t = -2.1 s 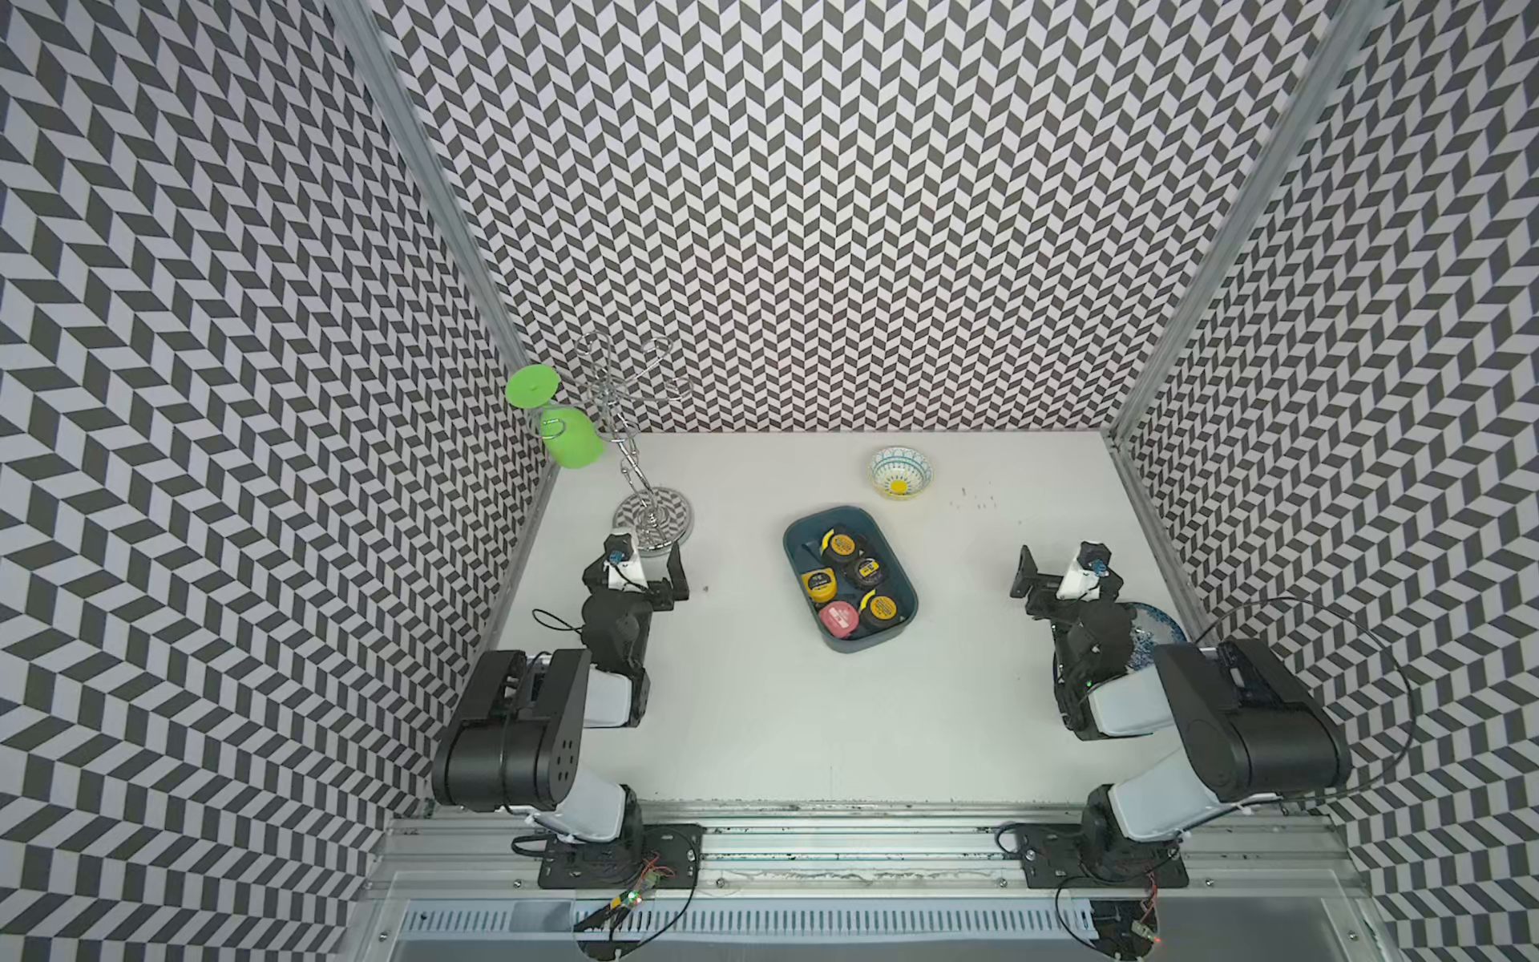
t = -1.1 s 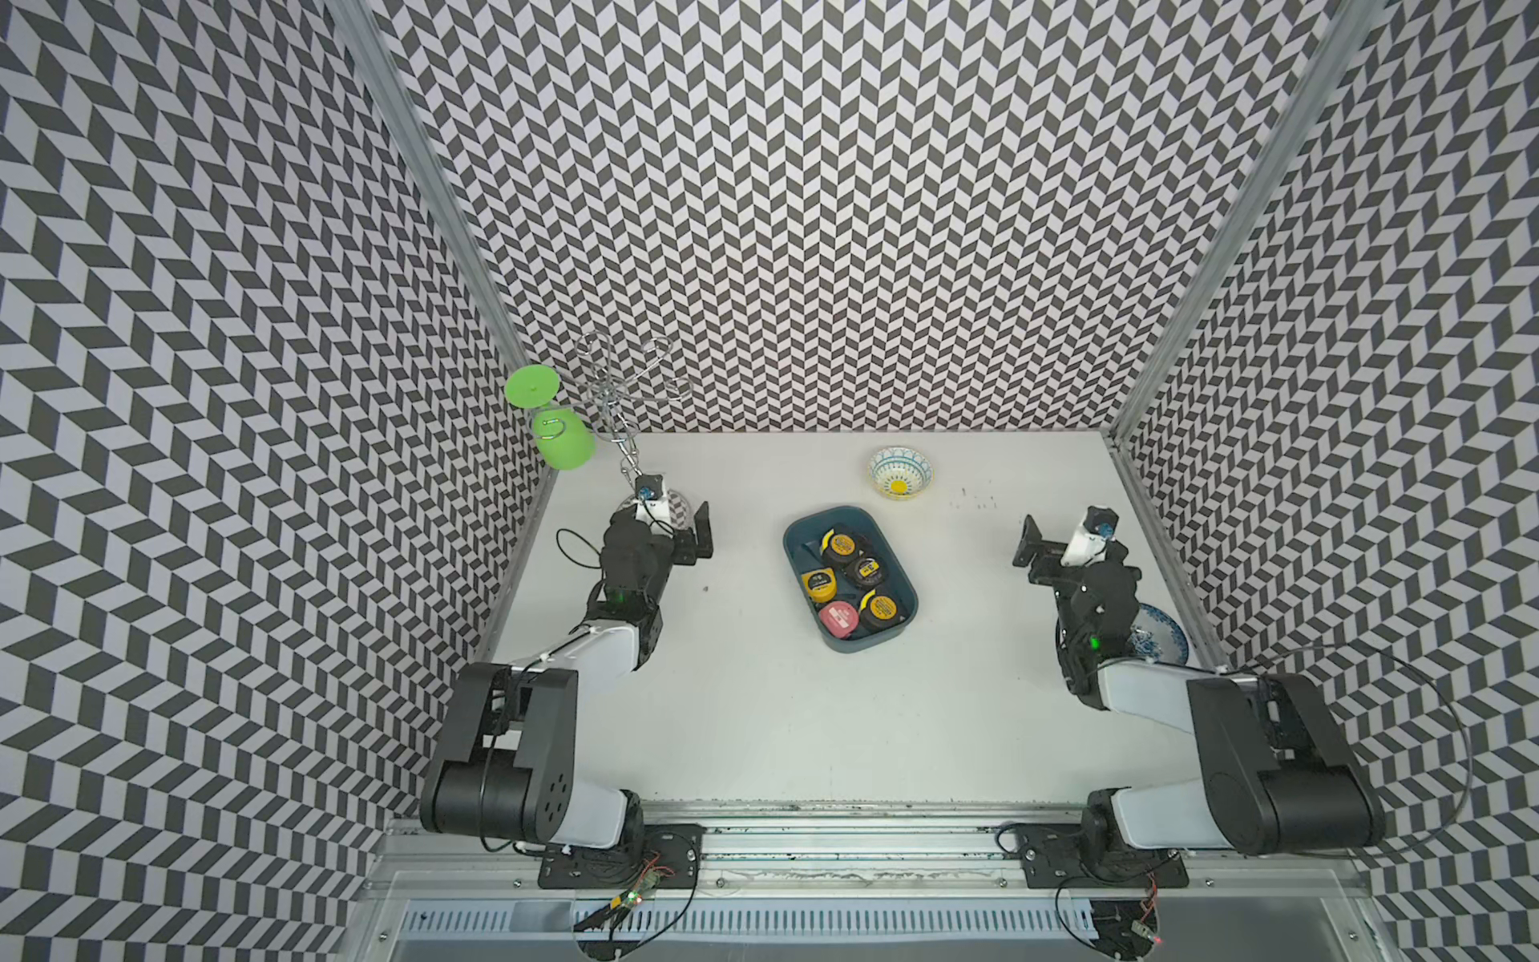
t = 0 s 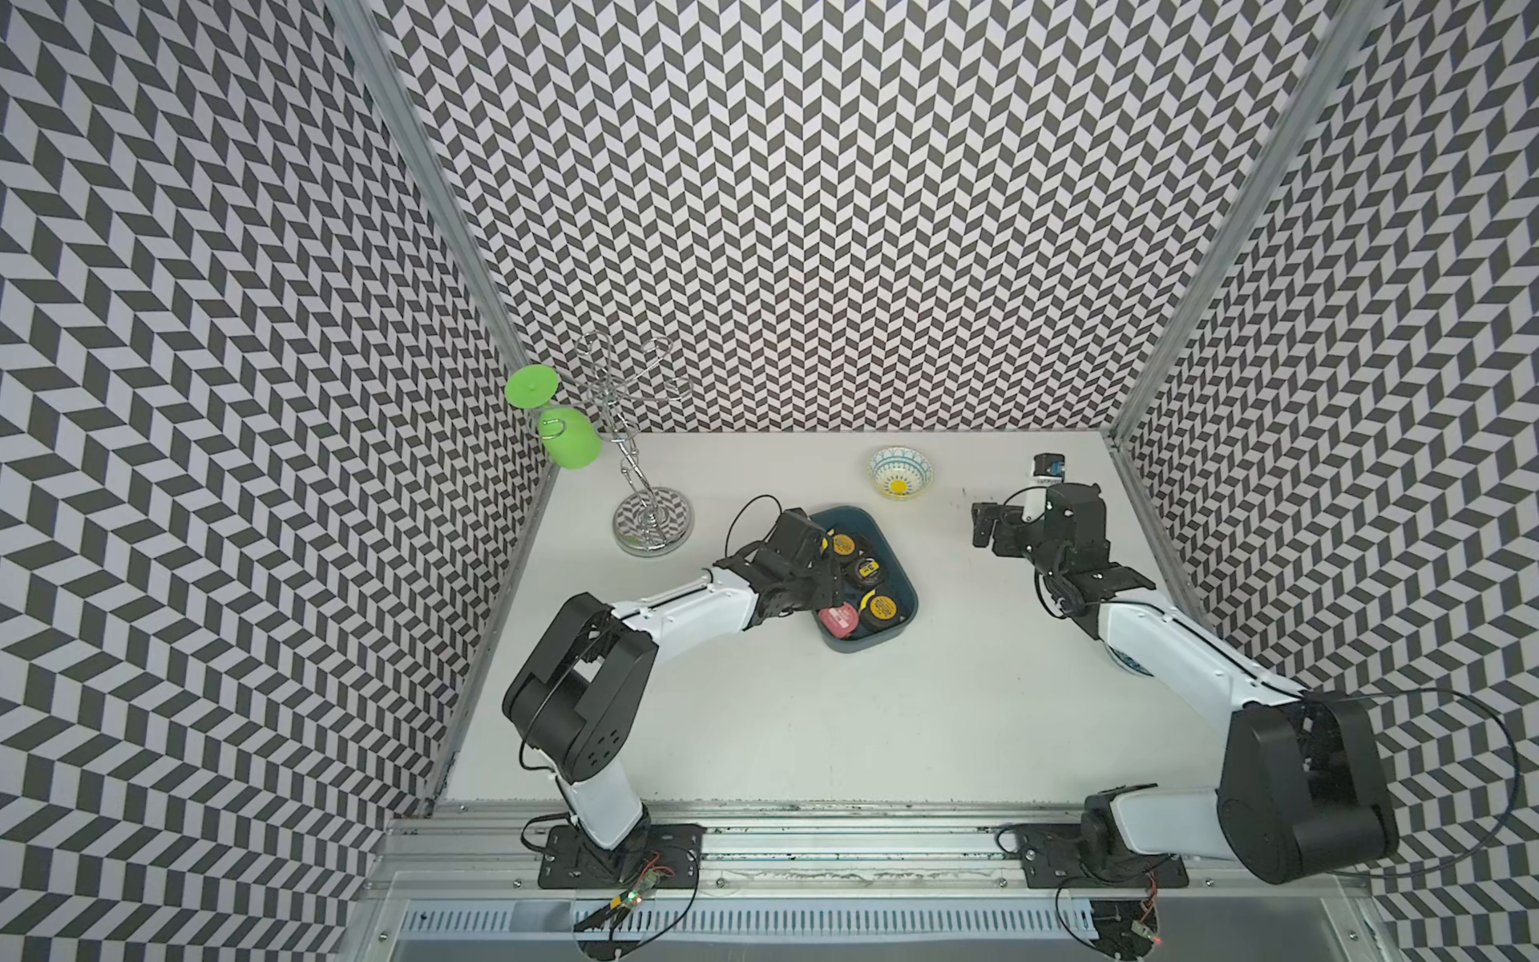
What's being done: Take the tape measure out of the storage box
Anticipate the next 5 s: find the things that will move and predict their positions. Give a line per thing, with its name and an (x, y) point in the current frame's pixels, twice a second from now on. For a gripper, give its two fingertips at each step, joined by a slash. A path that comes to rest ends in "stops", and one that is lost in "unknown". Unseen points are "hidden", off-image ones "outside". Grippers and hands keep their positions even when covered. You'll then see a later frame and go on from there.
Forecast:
dark teal storage box: (849, 577) (851, 577) (835, 590) (809, 619) stops
black and yellow tape measure: (839, 546) (841, 546) (831, 556) (811, 583) stops
black tape measure with small label: (868, 570) (868, 570) (853, 587) (830, 616) stops
yellow tape measure: hidden (822, 584) (808, 593) (781, 619) stops
pink tape measure: (839, 618) (841, 618) (821, 631) (788, 660) (779, 669) stops
black and yellow tape measure: (880, 608) (880, 608) (861, 625) (829, 661) stops
robot's left gripper: (803, 590)/(843, 586) (792, 608)/(823, 606) (768, 622)/(798, 620) (738, 666)/(768, 661) (735, 631)/(785, 623) (775, 575)/(834, 573) (771, 588)/(825, 578) (777, 594)/(828, 580) stops
robot's right gripper: (974, 506)/(1032, 510) (973, 509)/(1031, 514) (969, 509)/(1026, 513) (968, 510)/(1025, 514) (962, 510)/(1017, 515) (952, 512)/(1004, 517) stops

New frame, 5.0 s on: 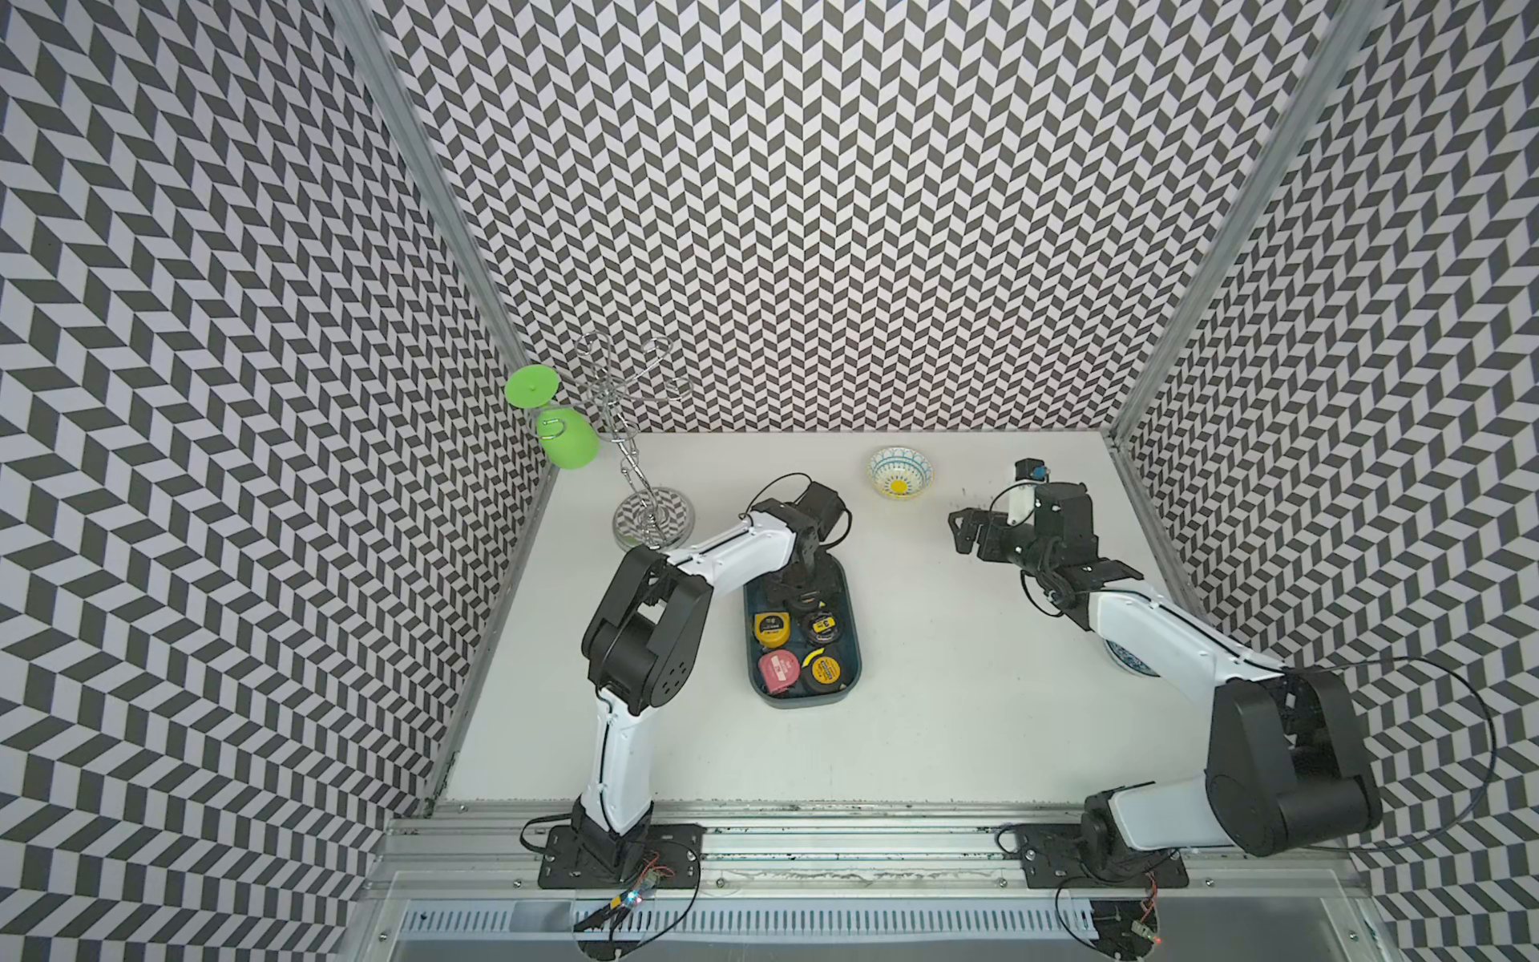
black and yellow tape measure: (806, 592) (808, 580) (827, 546) (858, 527) (889, 533) (898, 532) (903, 532) (922, 545) (944, 566) (947, 575) (948, 580)
robot's left gripper: (784, 601)/(824, 591) (786, 578)/(827, 566) (797, 550)/(839, 533) (833, 541)/(872, 518) (868, 545)/(906, 520) (875, 541)/(912, 515) (867, 545)/(918, 513) (808, 552)/(863, 528) (795, 565)/(852, 544) (792, 570)/(849, 550) (786, 582)/(844, 563)
robot's right gripper: (949, 517)/(1000, 522) (946, 517)/(996, 523) (912, 533)/(958, 532) (882, 564)/(916, 558) (873, 555)/(898, 549) (881, 544)/(891, 544) (883, 550)/(894, 550) (923, 554)/(933, 561) (941, 573)/(950, 584) (940, 577)/(955, 596) (941, 576)/(968, 607)

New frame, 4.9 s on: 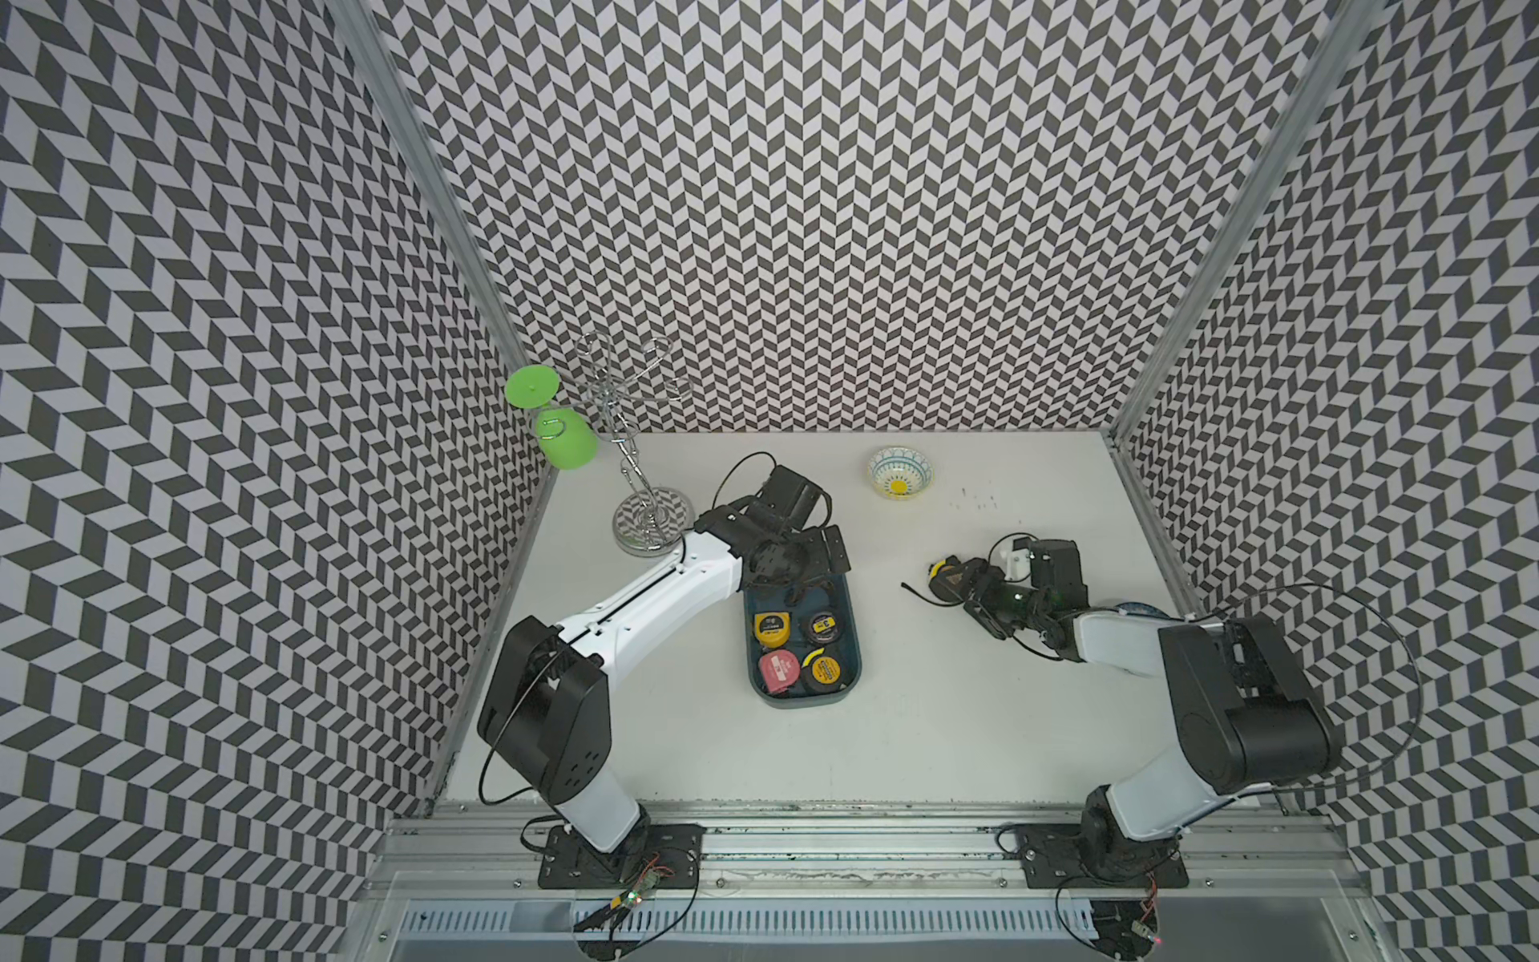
black tape measure with small label: (822, 625) (822, 625) (822, 625) (822, 625) (822, 625) (822, 625) (822, 625) (822, 623) (836, 586) (849, 549) (873, 541)
robot's left gripper: (787, 580)/(844, 560) (792, 600)/(851, 584) (787, 629)/(844, 611) (792, 641)/(848, 623) (800, 641)/(848, 626) (803, 639)/(848, 625) (805, 634)/(845, 622) (806, 633)/(845, 620) (815, 586)/(855, 570) (836, 551)/(874, 530) (862, 550)/(899, 527)
robot's right gripper: (940, 575)/(965, 605) (950, 565)/(983, 597) (954, 563)/(989, 594) (954, 562)/(989, 593) (954, 558)/(989, 590) (953, 557)/(988, 589) (952, 555)/(986, 586) (951, 555)/(984, 586) (930, 556)/(962, 579) (886, 558)/(918, 566) (874, 546)/(898, 551)

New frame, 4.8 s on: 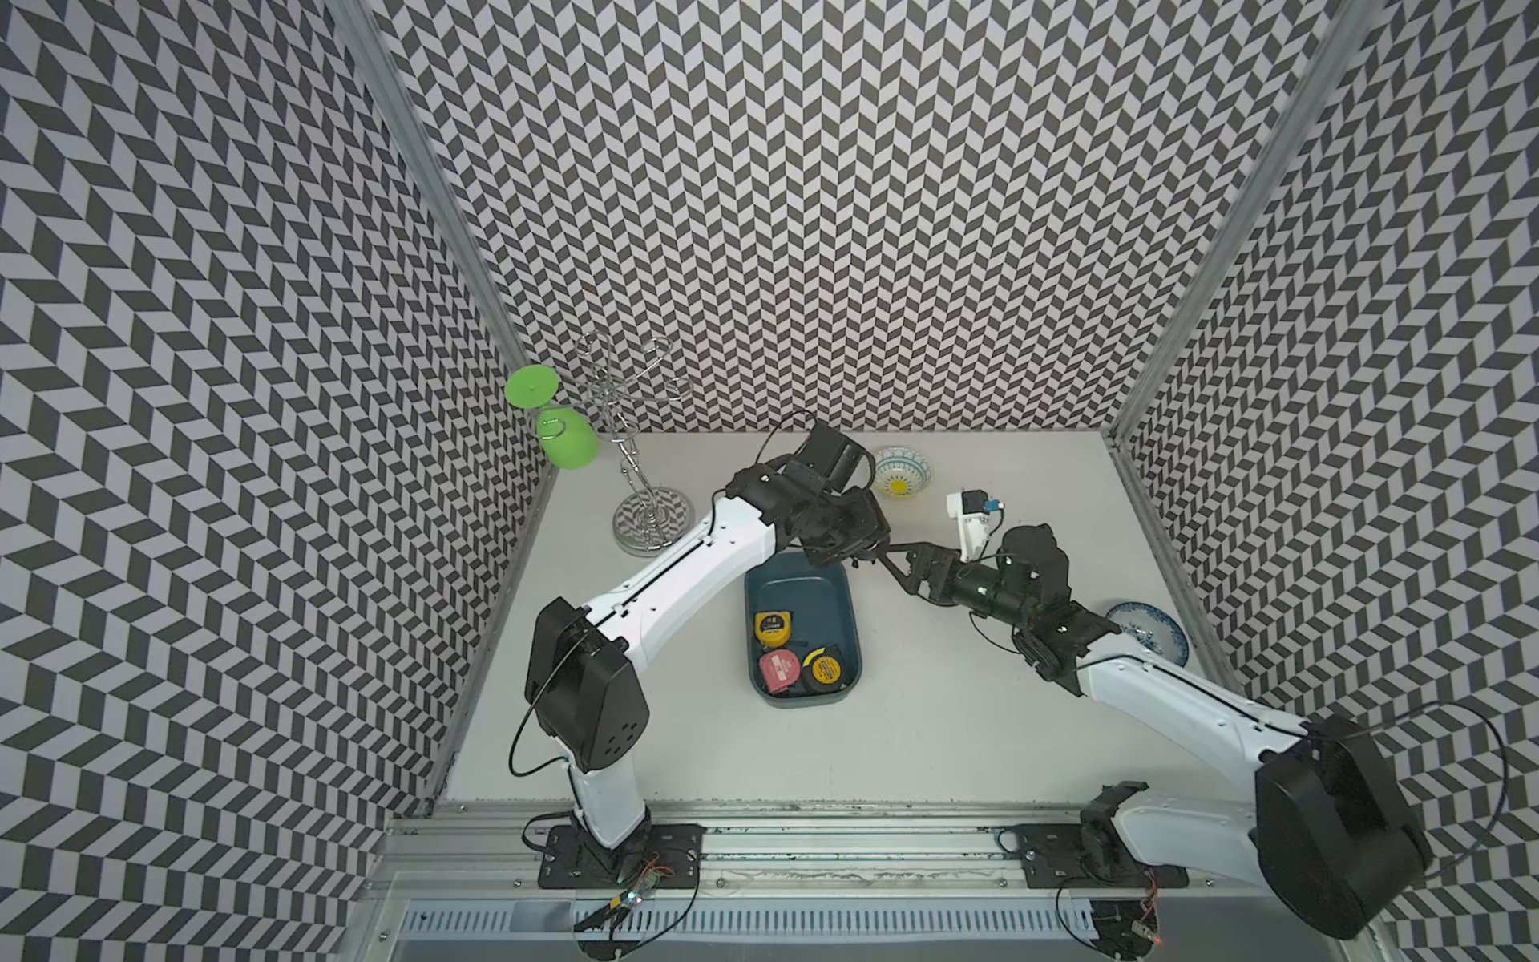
black tape measure with small label: (863, 544) (885, 539) (898, 550) (919, 578) (948, 628) (957, 645) stops
robot's left gripper: (851, 551)/(888, 529) (872, 550)/(908, 526) (864, 547)/(918, 514) (793, 557)/(849, 531) (785, 572)/(841, 548) (782, 582)/(838, 559) (775, 586)/(833, 567) (768, 604)/(830, 600) (757, 631)/(817, 633) (763, 632)/(822, 634) (770, 617)/(827, 618)
robot's right gripper: (877, 551)/(905, 556) (880, 539)/(895, 543) (885, 540)/(897, 544) (925, 582)/(936, 589) (948, 634)/(960, 644) (952, 645)/(969, 659) (956, 638)/(991, 664) (960, 611)/(998, 639) stops

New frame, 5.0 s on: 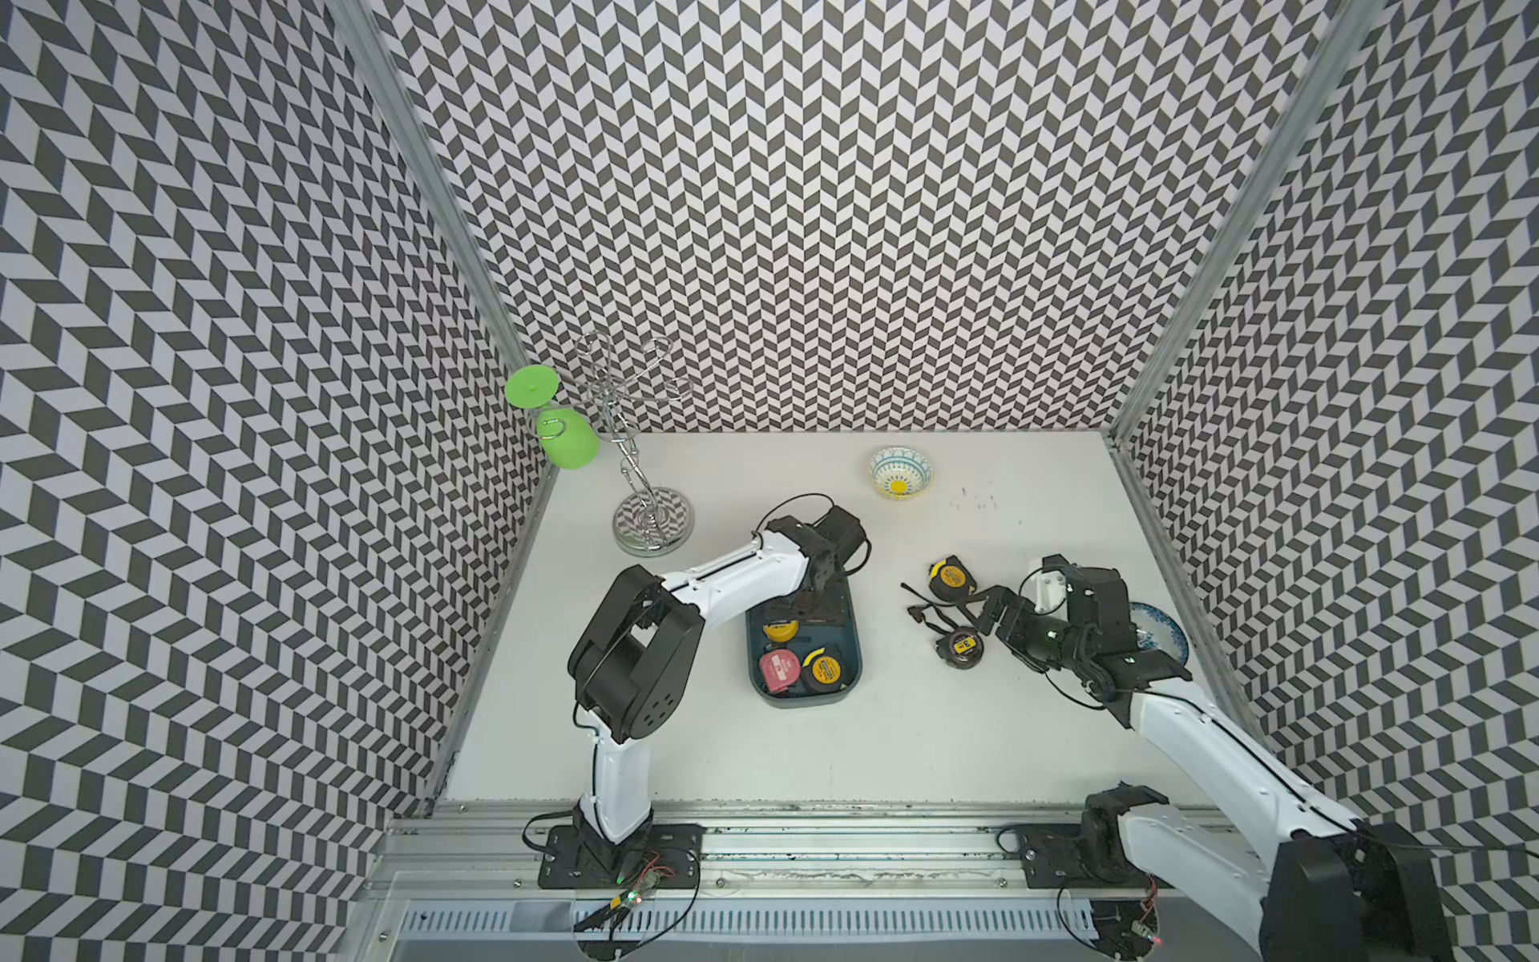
yellow tape measure: (779, 625) (779, 625) (781, 625) (784, 624) (790, 614) (799, 593) (806, 571) (818, 552) (833, 557) (845, 565) (855, 567)
pink tape measure: (779, 669) (779, 669) (779, 669) (779, 669) (782, 660) (789, 633) (798, 613) stops
robot's left gripper: (769, 617)/(826, 618) (757, 614)/(811, 618) (761, 620)/(806, 624) (771, 619)/(804, 621) (772, 620)/(806, 620) (784, 586)/(819, 583) (788, 567)/(825, 562) (800, 544)/(837, 536) (818, 551)/(855, 540) (827, 558)/(864, 546) (824, 557)/(882, 537)
robot's right gripper: (959, 603)/(996, 631) (958, 602)/(994, 631) (957, 603)/(993, 632) (956, 604)/(993, 633) (954, 604)/(990, 633) (924, 606)/(957, 628) (876, 597)/(909, 609) (842, 600)/(876, 605) (828, 575)/(858, 580) (836, 557)/(849, 560) (845, 558)/(856, 561)

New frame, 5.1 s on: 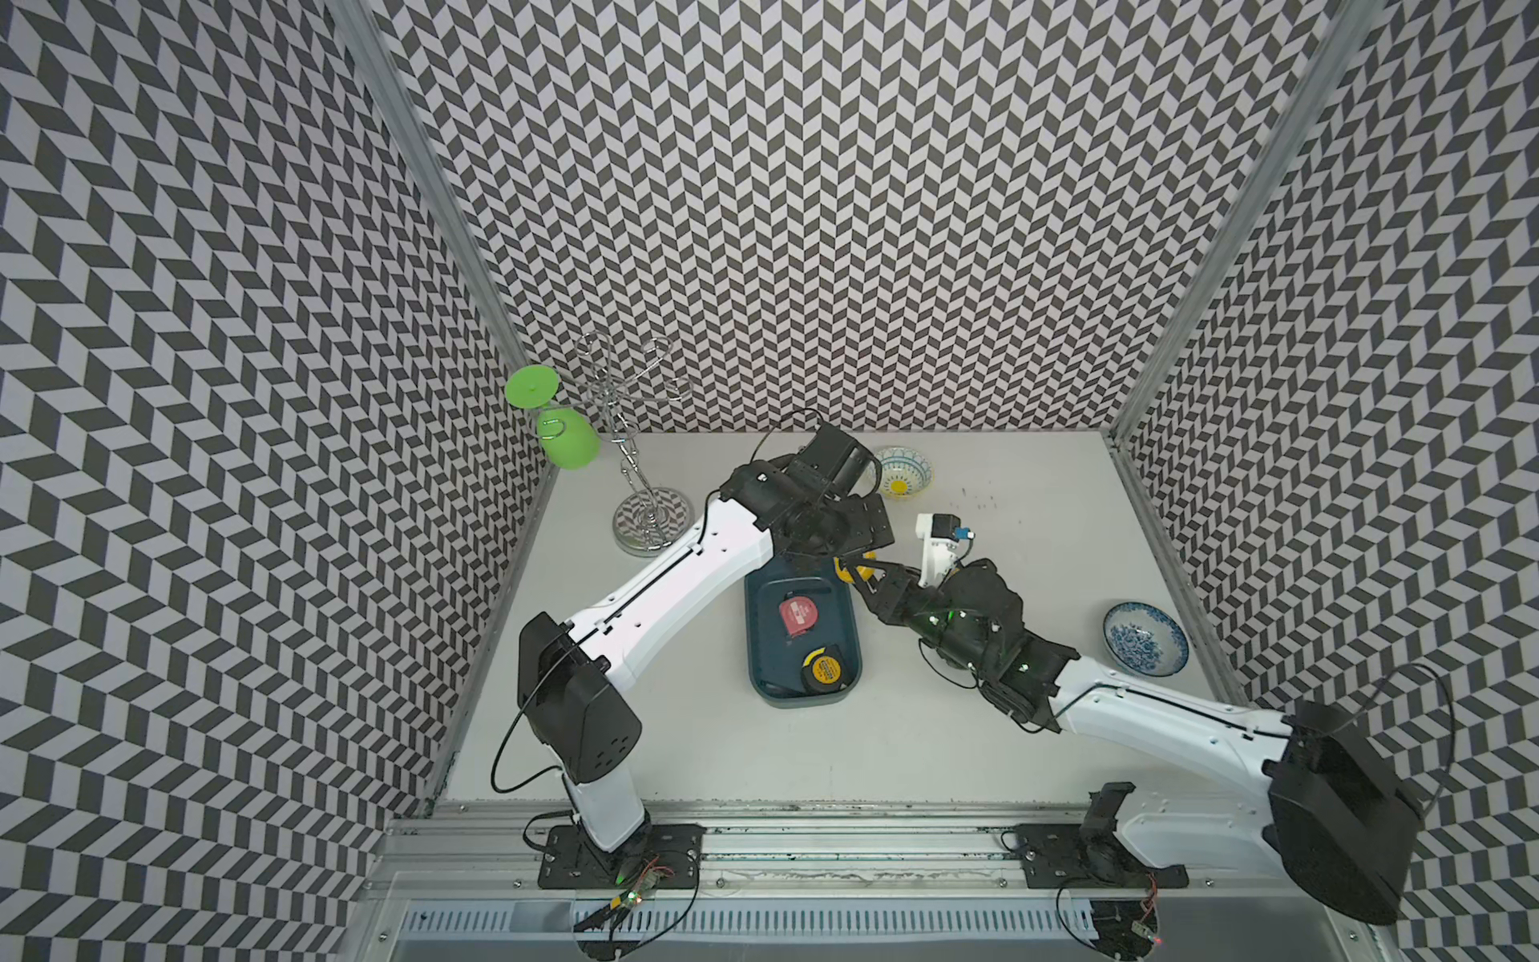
yellow tape measure: (856, 568) (907, 608) (931, 700) stops
pink tape measure: (798, 613) (798, 613) (798, 613) (798, 613) (798, 613) (798, 613) (798, 613) (798, 613) (799, 614) (802, 613) (812, 583)
robot's left gripper: (823, 556)/(885, 534) (796, 561)/(859, 542) (790, 577)/(851, 559) (786, 585)/(847, 568) (781, 595)/(843, 581) (777, 619)/(837, 612) (768, 614)/(824, 601) (774, 622)/(826, 611) (788, 618)/(821, 610) (788, 620)/(820, 611) (798, 579)/(831, 567)
robot's right gripper: (851, 560)/(862, 562) (897, 609)/(907, 612) (922, 701)/(934, 706) (928, 705)/(941, 710) (934, 698)/(963, 711) (933, 660)/(973, 676) (931, 637)/(971, 653) (927, 633)/(967, 650) (925, 629)/(965, 646) (923, 624)/(961, 640) (917, 620)/(951, 635)

